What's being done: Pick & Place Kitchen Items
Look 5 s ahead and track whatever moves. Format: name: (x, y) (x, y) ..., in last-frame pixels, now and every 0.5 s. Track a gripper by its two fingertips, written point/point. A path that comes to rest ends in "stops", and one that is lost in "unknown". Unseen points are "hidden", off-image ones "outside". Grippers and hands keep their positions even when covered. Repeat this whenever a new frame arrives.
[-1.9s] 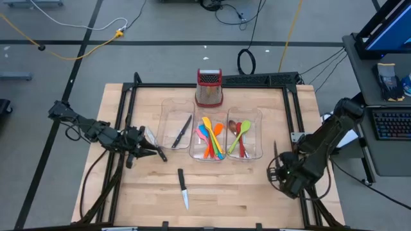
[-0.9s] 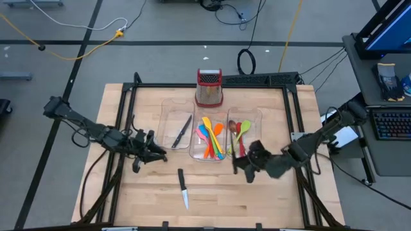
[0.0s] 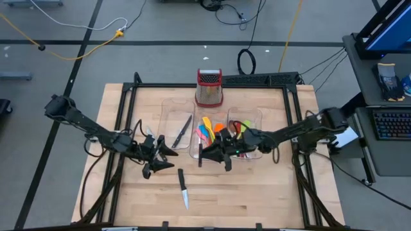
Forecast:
slim black steak knife: (200, 149) (197, 149) (196, 148) (196, 146) (196, 145) (192, 135) (177, 121) (174, 117) (176, 116) (176, 118) (177, 120)
robot's left gripper: (178, 155)/(174, 166) (188, 151)/(186, 161) (198, 150)/(198, 160) (199, 149)/(199, 159) (199, 154)/(199, 156) (195, 152)/(195, 154) (177, 132)/(178, 133) (172, 131)/(173, 132) (168, 133)/(170, 135) (164, 137)/(165, 138) (166, 136)/(167, 137)
robot's right gripper: (200, 155)/(200, 153) (195, 155)/(195, 153) (195, 154)/(195, 152) (195, 152)/(194, 150) (194, 152)/(194, 150) (195, 155)/(195, 150) (196, 162)/(195, 156) (203, 167)/(200, 160) (215, 153)/(215, 146) (229, 151)/(228, 145) (243, 148)/(242, 141)

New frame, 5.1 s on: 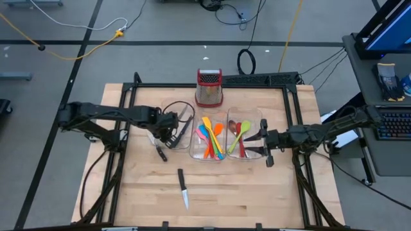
slim black steak knife: (178, 120) (178, 124) (177, 127) (177, 131) stops
robot's left gripper: (166, 136)/(168, 138) (167, 139)/(168, 141) (168, 140)/(171, 143) (165, 137)/(170, 142) (160, 137)/(165, 139) (155, 155)/(161, 157) (149, 164)/(156, 165) (154, 162)/(161, 162) (156, 159)/(164, 158) (156, 157)/(164, 156) (156, 156)/(163, 154)

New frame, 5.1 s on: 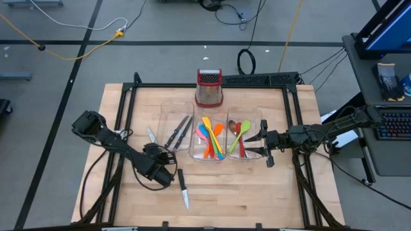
wide knife with riveted handle: (156, 145) (156, 144) (156, 143) (158, 142) (158, 141) (154, 139) (149, 136) (145, 133) (153, 126) (166, 121) (175, 129)
robot's left gripper: (156, 156)/(163, 154) (156, 157)/(163, 156) (151, 159)/(158, 157) (148, 158)/(155, 158) (149, 156)/(157, 157) (152, 157)/(156, 158) (139, 154)/(141, 154) (140, 150)/(143, 150) (148, 142)/(150, 142) (160, 138)/(162, 139) (166, 140)/(169, 141)

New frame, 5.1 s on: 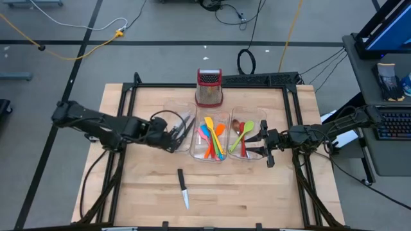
robot's left gripper: (166, 139)/(169, 140) (168, 139)/(170, 140) (169, 139)/(171, 140) (170, 139)/(174, 142) (170, 139)/(174, 142) (181, 154)/(183, 158) (180, 183)/(178, 190) (183, 189)/(179, 193) (184, 183)/(179, 186) (183, 180)/(178, 183) (184, 178)/(179, 180)

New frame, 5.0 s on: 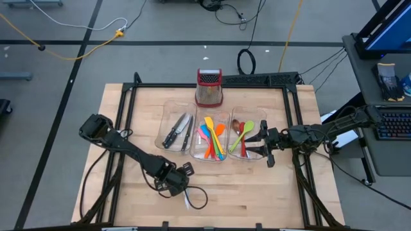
black-handled utility knife: (184, 189) (185, 188) (186, 188) (187, 187) (188, 187) (190, 187) (191, 190) (193, 190) (196, 185) stops
robot's left gripper: (184, 178)/(179, 180) (185, 180)/(180, 182) (185, 178)/(180, 181) (185, 179)/(180, 181) (185, 177)/(181, 181) (186, 179)/(182, 183) (187, 186)/(184, 188) (191, 183)/(189, 185) (194, 177)/(194, 177) (195, 183)/(194, 186) (195, 177)/(191, 186)

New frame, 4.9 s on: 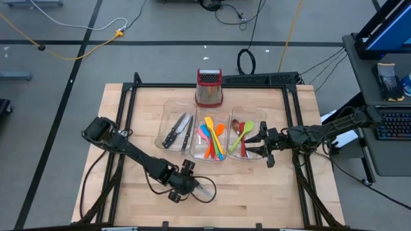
black-handled utility knife: (196, 185) (196, 185) (197, 185) (196, 191) (197, 187) (194, 164) (187, 138) (184, 132) (181, 125) (182, 126) (183, 128)
robot's left gripper: (194, 179)/(191, 187) (196, 177)/(192, 185) (193, 183)/(192, 185) (193, 189)/(192, 192) (196, 187)/(196, 190) (197, 165)/(198, 168) (182, 132)/(184, 134) (176, 125)/(178, 126) (176, 128)/(178, 129) stops

